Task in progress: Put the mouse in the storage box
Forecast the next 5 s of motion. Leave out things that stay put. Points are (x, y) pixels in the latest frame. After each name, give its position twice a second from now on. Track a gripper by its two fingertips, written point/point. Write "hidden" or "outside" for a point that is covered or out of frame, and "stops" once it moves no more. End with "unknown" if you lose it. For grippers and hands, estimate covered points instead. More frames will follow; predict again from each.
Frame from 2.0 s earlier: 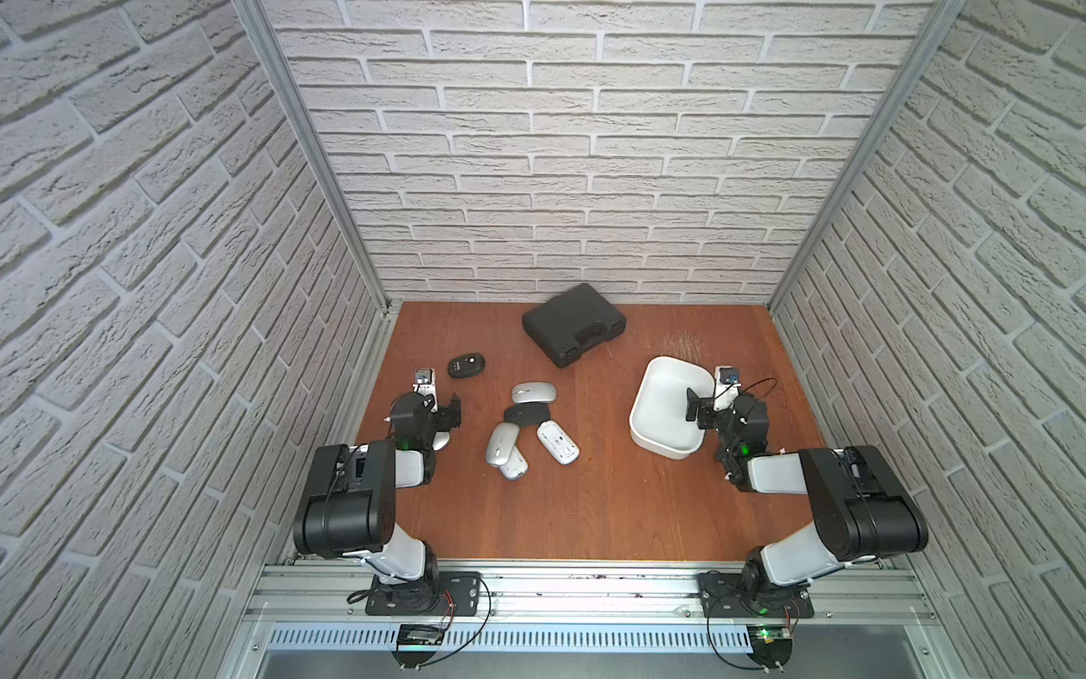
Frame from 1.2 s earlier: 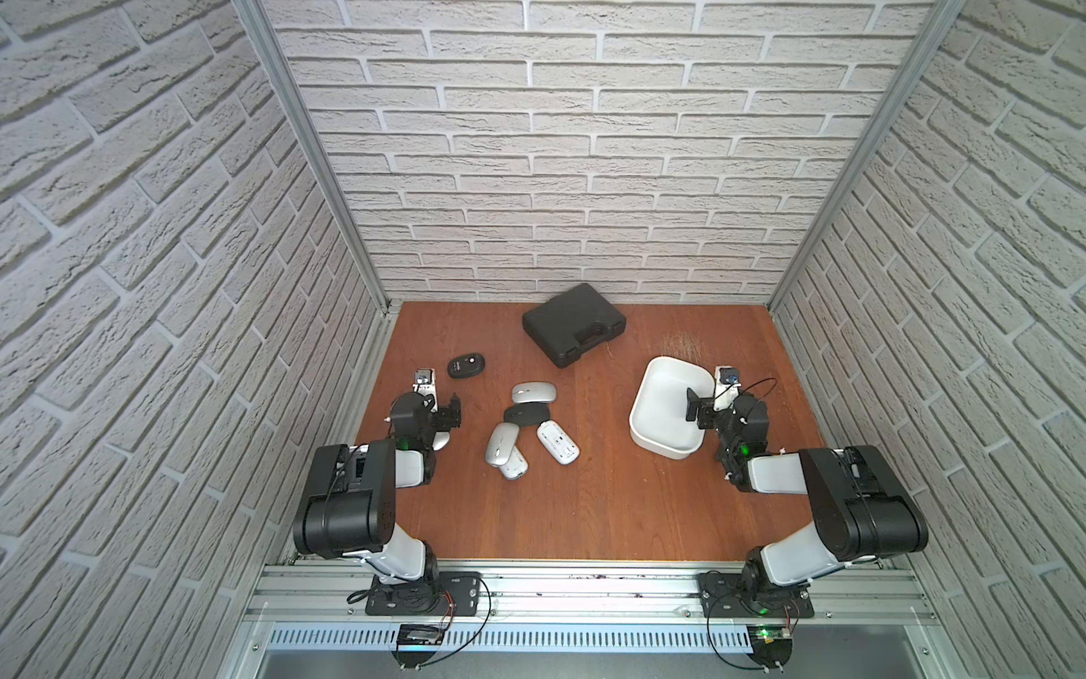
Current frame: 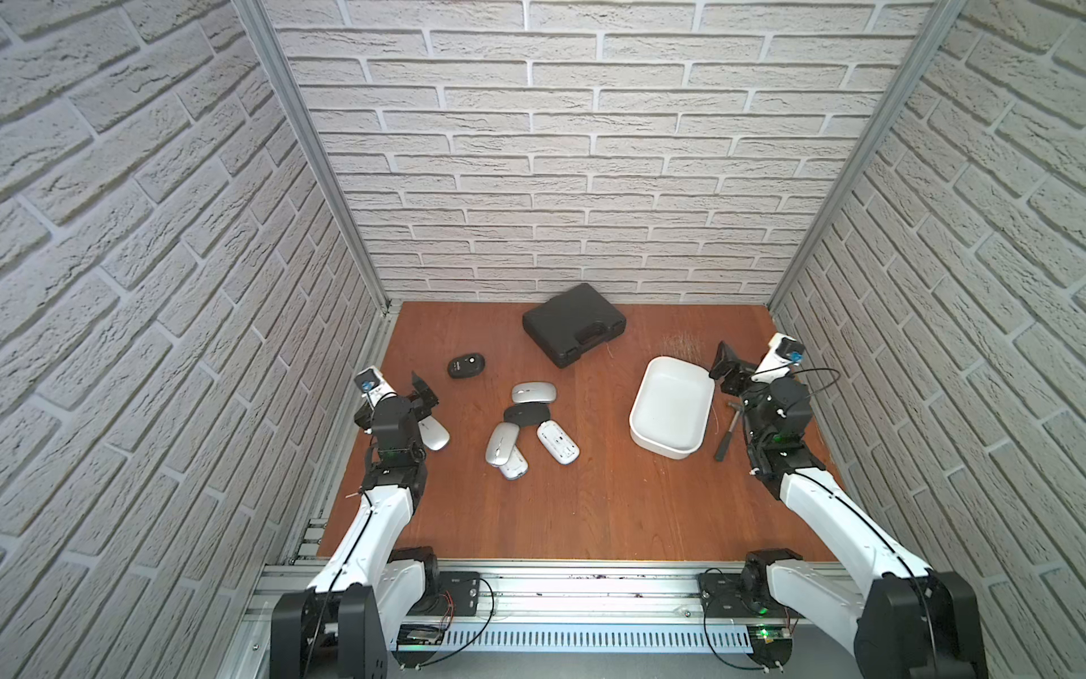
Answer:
black oval mouse: (467, 365) (467, 365) (467, 365) (467, 365) (467, 365) (468, 365) (469, 366) (486, 365) (543, 371) (561, 389) (565, 387)
robot's left gripper: (372, 399)/(412, 375) (401, 373)/(436, 351) (438, 367)/(465, 342) (446, 363)/(473, 341) (447, 374)/(481, 362) (448, 372)/(478, 362) (458, 374)/(481, 366) (472, 371)/(494, 364) (542, 366)/(563, 378) (556, 380)/(573, 399) (560, 380)/(577, 399)
robot's right gripper: (722, 344)/(762, 357) (666, 349)/(701, 352) (648, 377)/(682, 374) (648, 381)/(683, 378) (648, 382)/(683, 379) (648, 385)/(682, 381) (647, 386)/(681, 383) (645, 387)/(678, 385) (603, 377)/(624, 374) (581, 377)/(597, 378) (561, 376)/(573, 377)

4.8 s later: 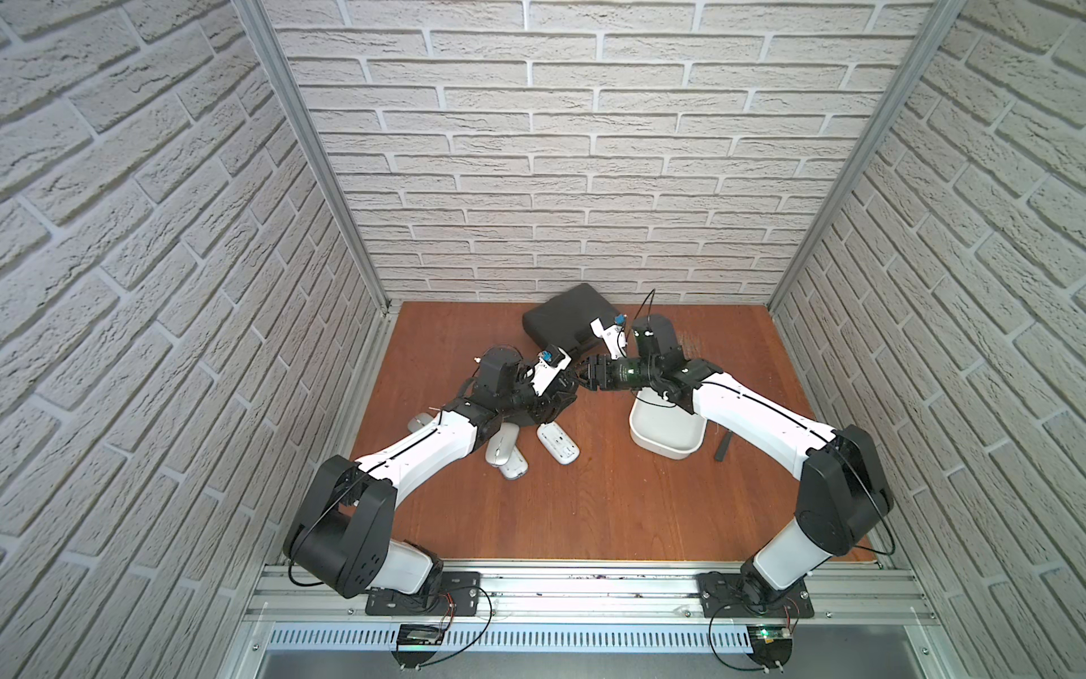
black oval mouse: (565, 387) (566, 386) (598, 381) (661, 374) (667, 377) (650, 367) stops
white storage box: (672, 407) (672, 407) (673, 408) (676, 409) (677, 409) (662, 394) stops
robot's left gripper: (559, 379)/(576, 399) (560, 381)/(576, 401) (535, 370)/(567, 394) (494, 371)/(533, 384) (490, 377)/(528, 388) (486, 381)/(525, 390) (484, 384)/(523, 392) (470, 393)/(510, 394) (441, 417)/(481, 406) (408, 447)/(442, 424) (420, 447)/(449, 426)
robot's right gripper: (566, 374)/(580, 375) (557, 382)/(564, 382) (575, 365)/(582, 365) (668, 367)/(678, 368) (665, 365)/(675, 366) (633, 353)/(642, 350) (654, 356)/(663, 352) (635, 374)/(658, 362) (625, 362)/(654, 353) (616, 362)/(643, 356) (615, 365)/(641, 360)

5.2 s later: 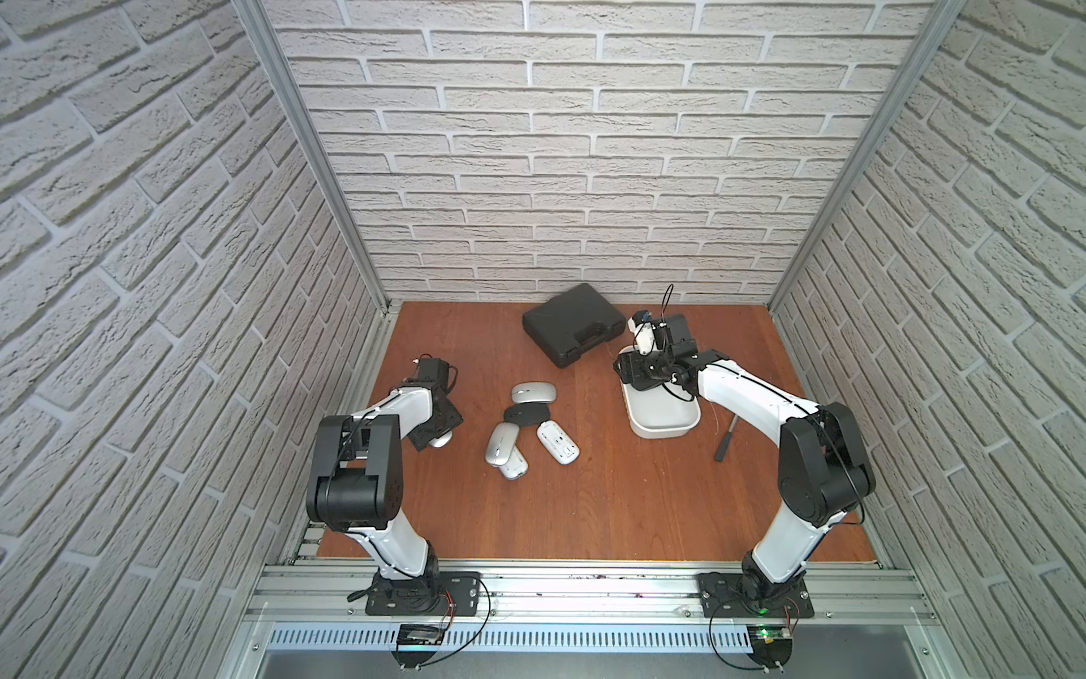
silver-white mouse: (433, 429) (479, 412) (525, 394) (562, 380) (565, 382) (602, 379) (652, 386) (647, 385) (648, 382) (652, 385) (657, 390)
robot's left gripper: (423, 442)/(448, 424) (437, 430)/(460, 417) (533, 385)/(556, 392) (552, 386)/(573, 397) (557, 387)/(577, 398) (538, 383)/(571, 399) (491, 387)/(528, 390) stops
robot's right gripper: (615, 366)/(641, 361) (613, 366)/(635, 363) (601, 358)/(617, 360) (565, 372)/(579, 374) (560, 374)/(568, 376) (586, 367)/(592, 369) (660, 373)/(666, 378) (651, 370)/(658, 374) (653, 367)/(661, 370) (655, 369)/(671, 377) (663, 368)/(687, 379)

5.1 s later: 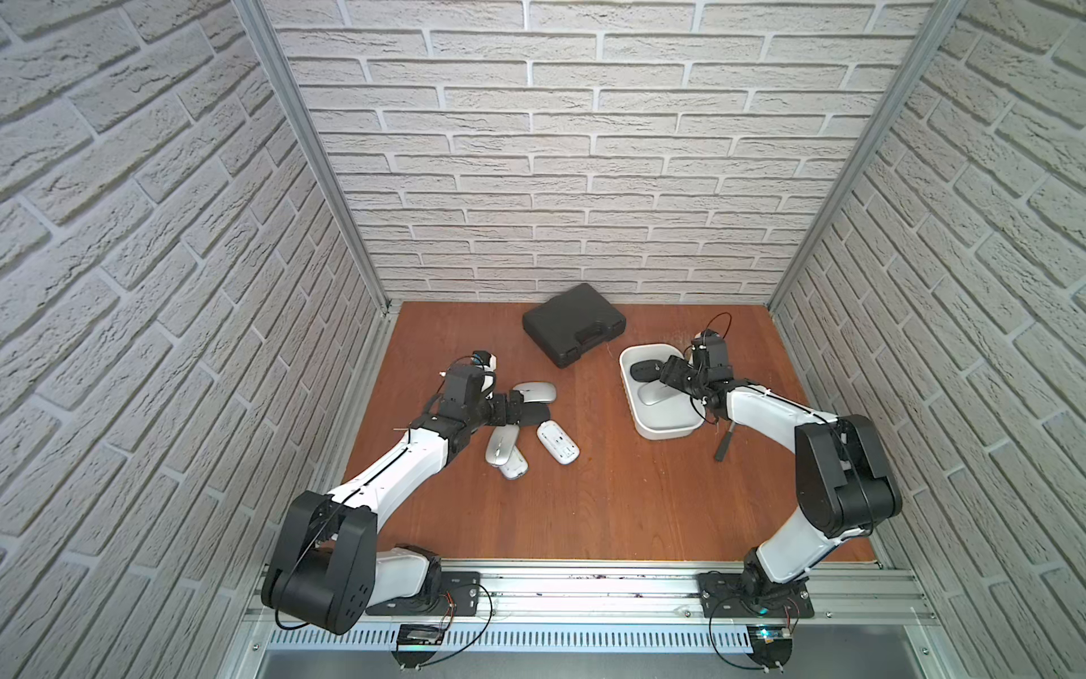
silver mouse: (502, 443) (502, 443) (503, 443) (507, 443) (504, 440) (528, 413) (557, 389) (557, 394) (576, 389) (649, 380) (656, 400)
robot's left gripper: (484, 398)/(522, 399) (483, 419)/(520, 416) (491, 442)/(528, 443) (490, 452)/(519, 452) (488, 445)/(514, 446) (526, 411)/(549, 416) (547, 399)/(567, 407) (548, 404)/(568, 412) (538, 400)/(571, 413) (514, 406)/(549, 416) (510, 407)/(545, 416)
robot's right gripper: (665, 367)/(689, 378) (664, 359)/(690, 368) (663, 362)/(689, 371) (661, 363)/(686, 371) (657, 364)/(681, 372) (627, 362)/(645, 370) (573, 376)/(584, 386) (557, 383)/(562, 389) (564, 375)/(568, 380) (663, 363)/(668, 369) (657, 385)/(665, 389)

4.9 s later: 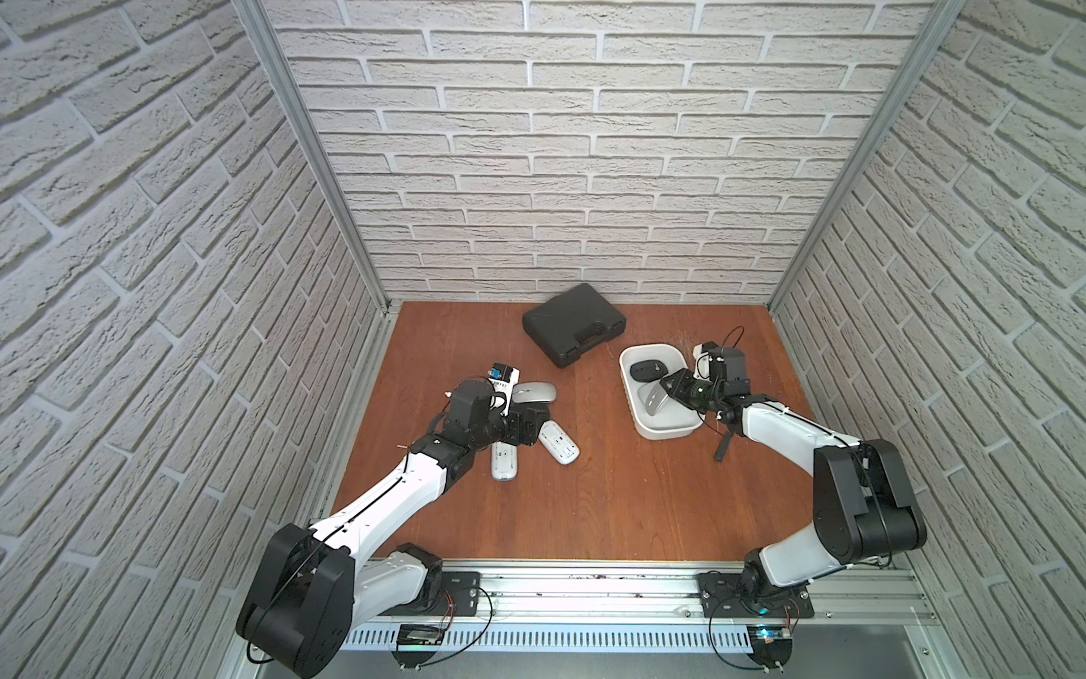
white mouse: (504, 457) (504, 457) (504, 457) (504, 457) (504, 457) (504, 457) (507, 457) (533, 418) (546, 406) (546, 404) (619, 360)
robot's left gripper: (511, 407)/(545, 415) (509, 409)/(544, 417) (507, 409)/(543, 417) (491, 424)/(529, 425) (485, 458)/(521, 456) (492, 459)/(520, 459) (497, 457)/(522, 457) (531, 410)/(554, 419) (539, 411)/(561, 422) (536, 409)/(561, 421) (496, 404)/(538, 414)
robot's right gripper: (661, 382)/(668, 387) (656, 391)/(664, 395) (663, 393)/(680, 400) (674, 380)/(697, 389) (666, 382)/(692, 390) (665, 383)/(690, 391) (657, 385)/(680, 392) (580, 392)/(596, 389) (546, 396)/(558, 394) (539, 402)/(544, 402) (617, 347)/(626, 347)

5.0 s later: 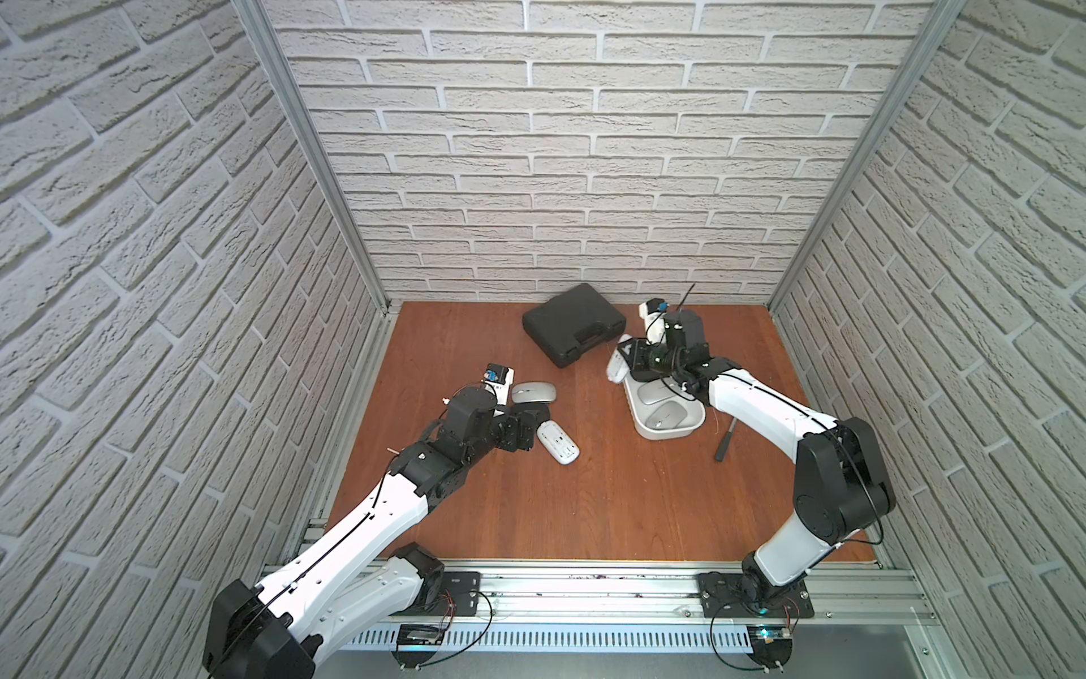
white mouse: (619, 360) (643, 351) (640, 356) (640, 364) stops
robot's left gripper: (496, 404)/(538, 414) (491, 408)/(533, 417) (490, 409)/(532, 418) (490, 409)/(532, 418) (490, 410)/(532, 419) (490, 411)/(532, 420) (491, 412)/(533, 421) (493, 416)/(532, 420) (514, 414)/(549, 416) (534, 435)/(574, 437) (538, 444)/(578, 445)
robot's right gripper: (617, 347)/(626, 347) (651, 340)/(661, 336) (651, 339)/(660, 334) (647, 345)/(654, 338) (642, 351)/(654, 339) (635, 366)/(651, 347) (627, 351)/(653, 335) (620, 350)/(648, 340) stops

